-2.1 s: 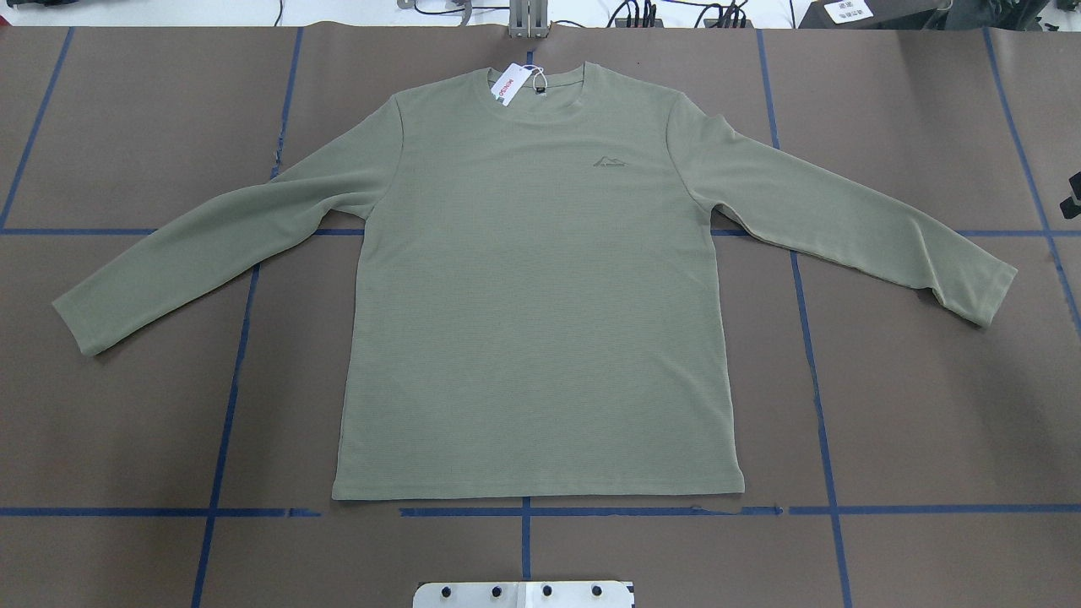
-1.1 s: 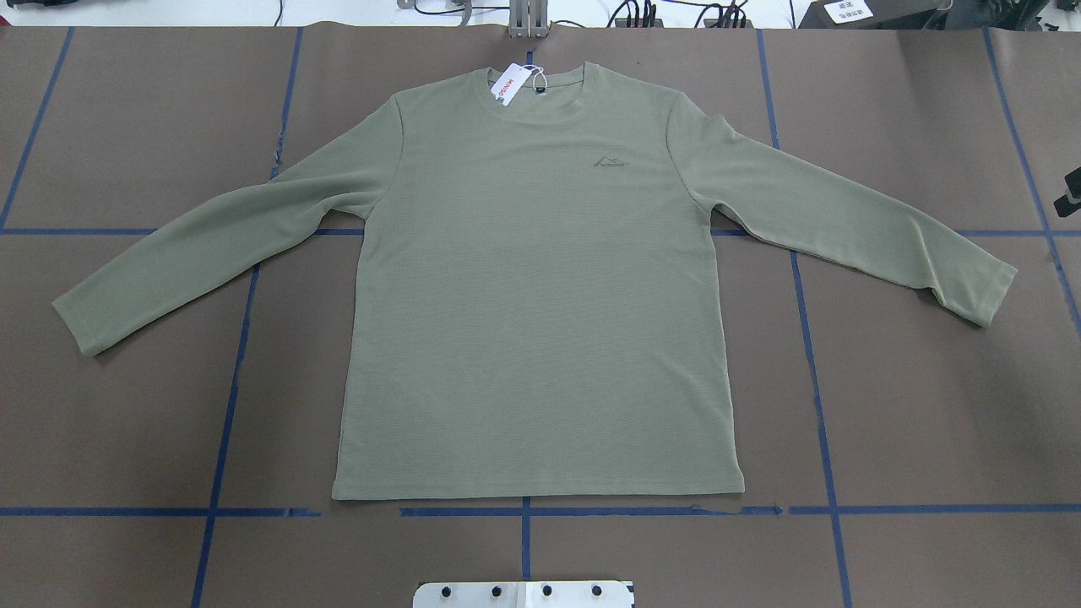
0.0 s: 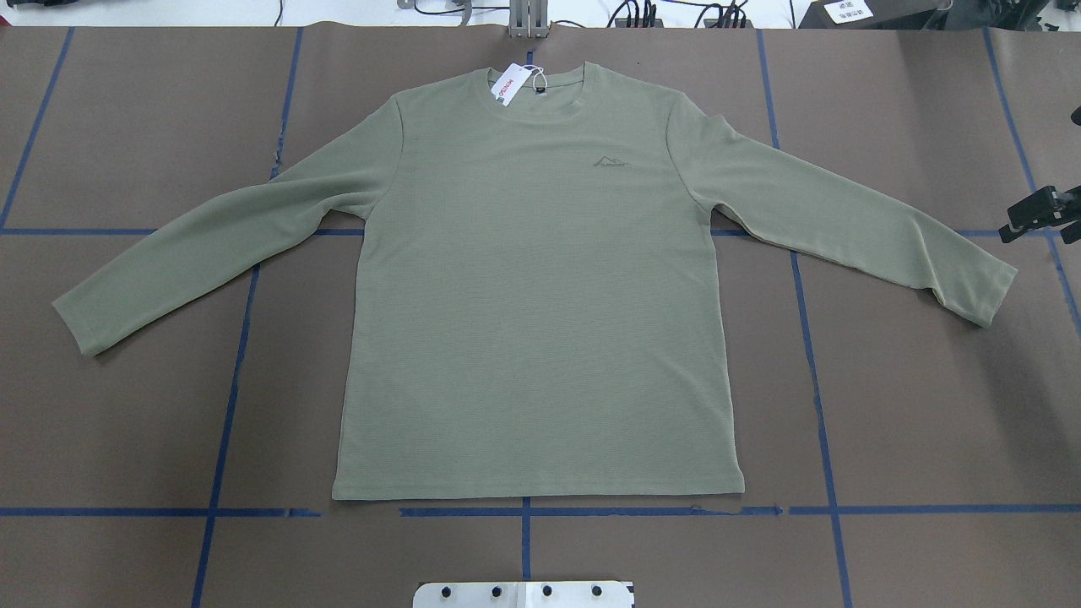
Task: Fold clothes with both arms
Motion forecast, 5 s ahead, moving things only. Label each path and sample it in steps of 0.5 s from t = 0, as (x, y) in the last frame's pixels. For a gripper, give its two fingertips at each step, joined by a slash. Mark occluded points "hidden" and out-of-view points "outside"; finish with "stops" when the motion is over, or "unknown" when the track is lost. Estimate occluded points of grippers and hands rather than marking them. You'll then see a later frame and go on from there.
green long-sleeve shirt: (537, 275) (537, 275) (537, 275) (537, 275) (537, 275) (537, 275) (537, 275) (532, 275) (514, 277) (501, 280) (499, 283)
robot's right gripper: (1004, 238)/(1061, 238) (1002, 249)/(1052, 258) (991, 257)/(1037, 269) (990, 262)/(1035, 275) (986, 266)/(1027, 278) (993, 271)/(1014, 278) (991, 270)/(993, 271) (949, 246)/(950, 247) (719, 199)/(721, 200) (451, 152)/(453, 153) (343, 175)/(372, 189)

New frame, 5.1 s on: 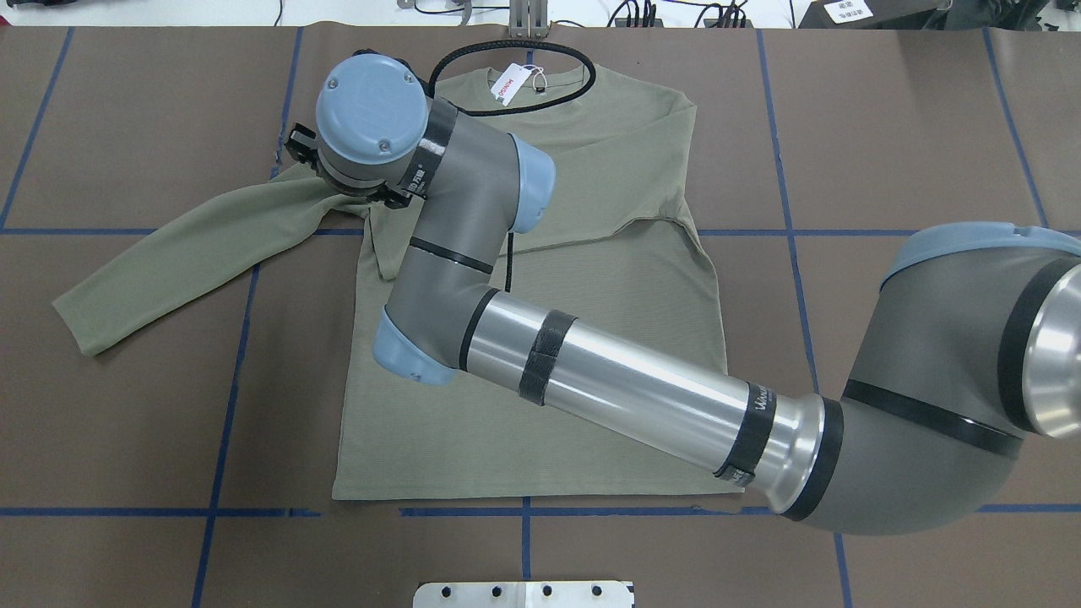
green long-sleeve shirt: (498, 284) (498, 284) (498, 284) (498, 284) (498, 284) (498, 284) (498, 284) (505, 284) (519, 285) (534, 287) (539, 291)
robot's left gripper: outside outside outside/(6, 248) outside/(48, 275) (37, 299)/(76, 302) (46, 309)/(79, 312) (69, 308)/(72, 308) (114, 280)/(115, 280) (291, 201)/(292, 201) (545, 166)/(546, 165) (701, 171)/(704, 170)
robot's right gripper: (328, 172)/(367, 192) (344, 155)/(410, 190) (580, 158)/(639, 195) (746, 167)/(805, 198) (781, 174)/(840, 201) (781, 173)/(840, 201) (780, 173)/(839, 201) (799, 165)/(857, 195) (890, 164)/(950, 184) (944, 164)/(1005, 178) (965, 157)/(1026, 173)

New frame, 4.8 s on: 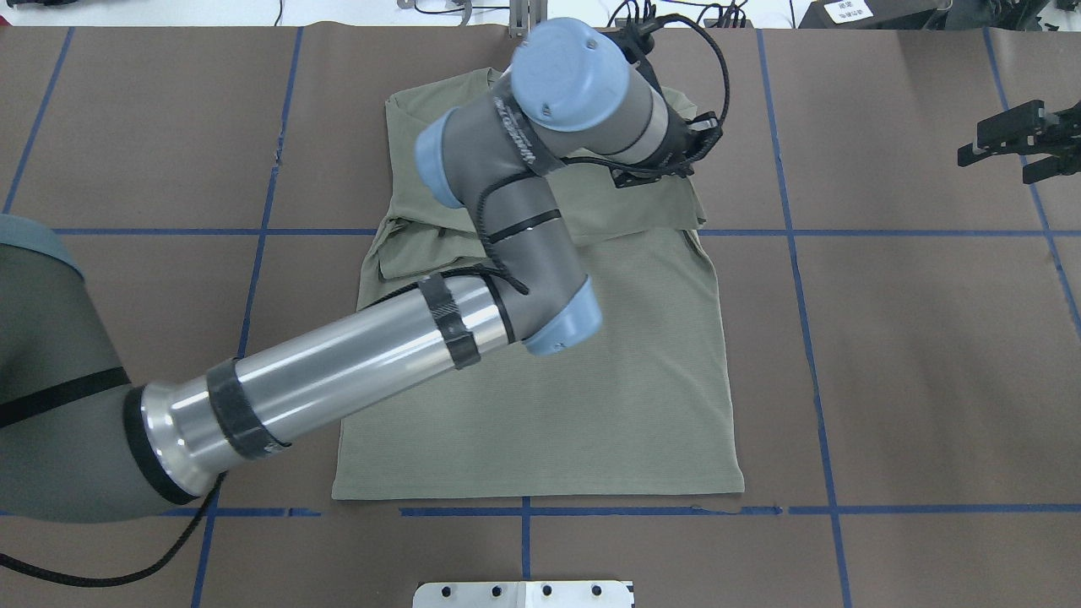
robot's left gripper: (678, 169)/(679, 168) (700, 178)/(719, 169) (676, 194)/(737, 166) (556, 238)/(614, 217) (460, 271)/(517, 256) (442, 276)/(499, 261) stops
robot's right gripper: (960, 159)/(1021, 175) (968, 155)/(1028, 172) (935, 165)/(995, 184) (810, 249)/(873, 276) (707, 409)/(769, 441) (706, 494)/(760, 530) (714, 502)/(762, 535) (723, 476)/(767, 507) (713, 469)/(755, 500) (726, 473)/(748, 490) (739, 481)/(741, 482)

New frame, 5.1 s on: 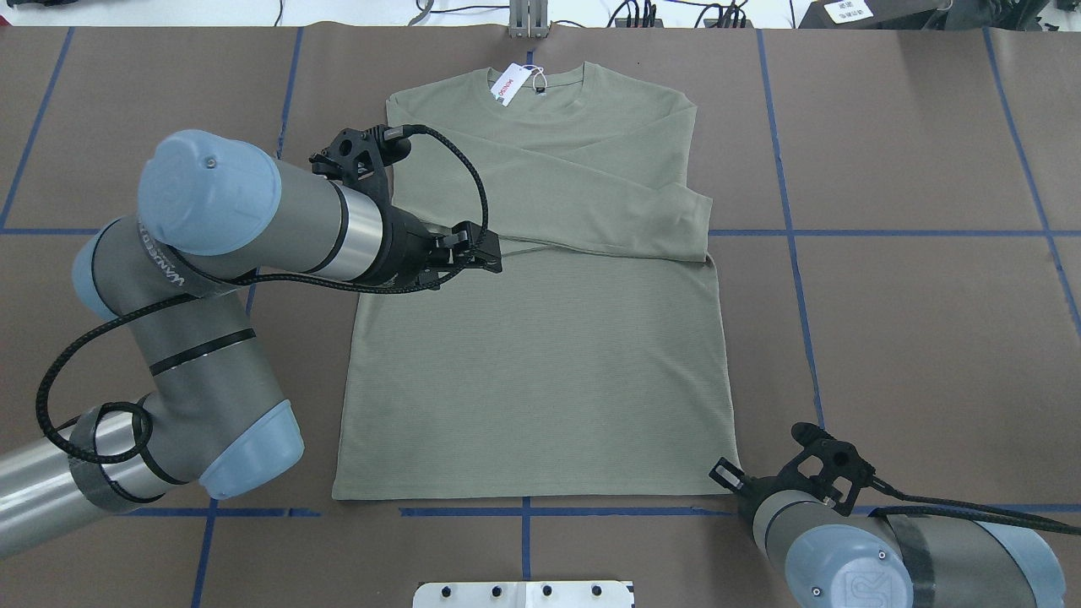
robot's left gripper: (440, 280)/(497, 264) (414, 328)/(472, 307) (394, 432)/(451, 407) (358, 480)/(417, 456) (328, 499)/(384, 476) (323, 510)/(376, 489) (322, 511)/(374, 491) (324, 507)/(372, 489) (325, 503)/(367, 487) (330, 499)/(360, 488) (344, 491)/(345, 490)

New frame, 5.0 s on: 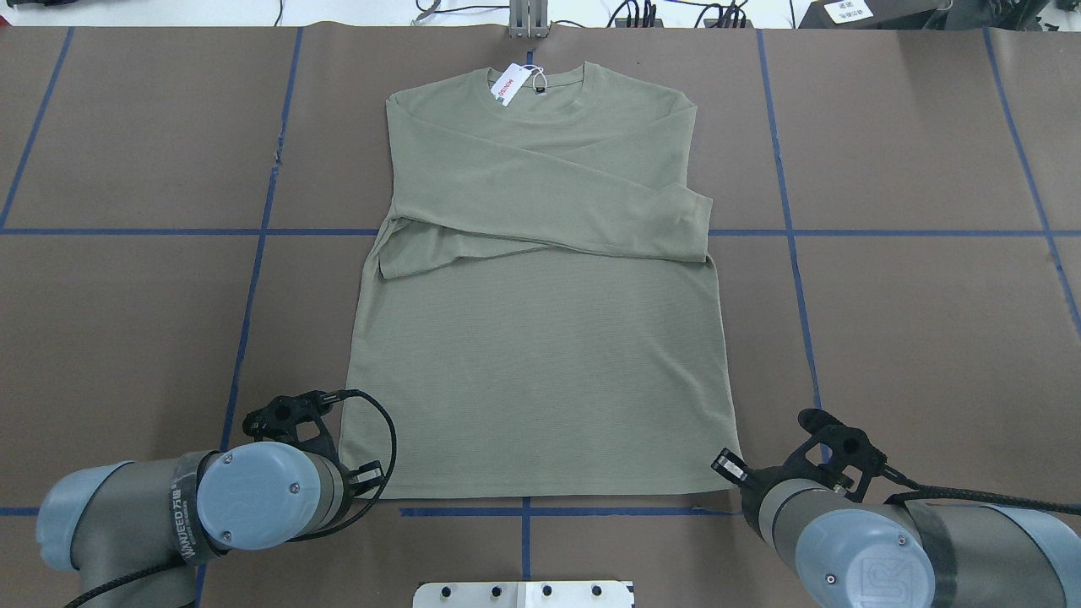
green long-sleeve shirt: (539, 291) (539, 305) (537, 354) (537, 330) (534, 275) (531, 244) (529, 227) stops
robot's left gripper: (344, 491)/(345, 490) (333, 514)/(335, 513) (334, 581)/(336, 580) (337, 497)/(339, 497) (342, 314)/(344, 313) (327, 187)/(329, 186) (336, 155)/(337, 155) (348, 149)/(350, 148) (340, 153)/(348, 150) (319, 161)/(348, 151) (319, 169)/(348, 160)
robot's right gripper: (742, 475)/(744, 477) (737, 490)/(739, 491) (748, 540)/(750, 541) (743, 460)/(745, 461) (729, 293)/(731, 294) (715, 182)/(717, 183) (706, 150)/(707, 150) (707, 150)/(709, 150) (703, 148)/(710, 151) (690, 179)/(726, 193) (686, 276)/(726, 301)

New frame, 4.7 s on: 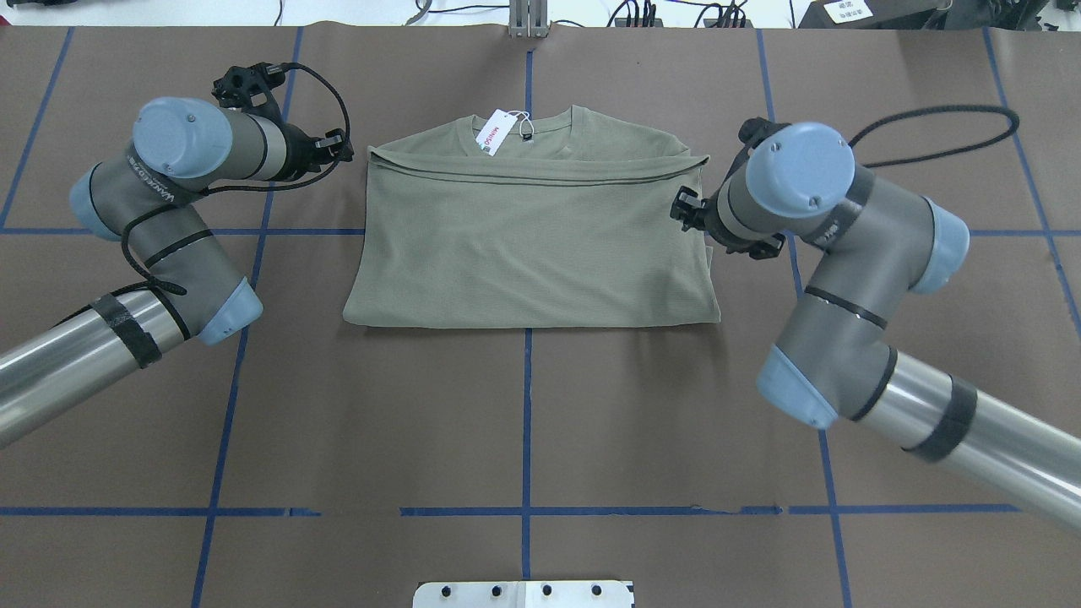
green long-sleeve shirt: (532, 228) (532, 228) (532, 228) (532, 228) (534, 228) (581, 310) (629, 398) (633, 417) (633, 417) (633, 417) (611, 395)
robot's left gripper: (320, 165)/(349, 155) (318, 170)/(347, 161) (316, 172)/(345, 163) (314, 173)/(343, 164) (312, 174)/(341, 165) (321, 187)/(350, 178) (323, 222)/(356, 207) (371, 292)/(407, 266) (395, 360)/(433, 333) (404, 379)/(440, 355) (419, 361)/(421, 359)
robot's right gripper: (688, 225)/(727, 244) (682, 298)/(719, 325) (691, 310)/(724, 334) (704, 318)/(708, 321) (709, 319)/(709, 319) (726, 432)/(727, 432) outside (708, 589)/outside (705, 404)/(773, 447) (719, 368)/(786, 410) (719, 356)/(786, 398)

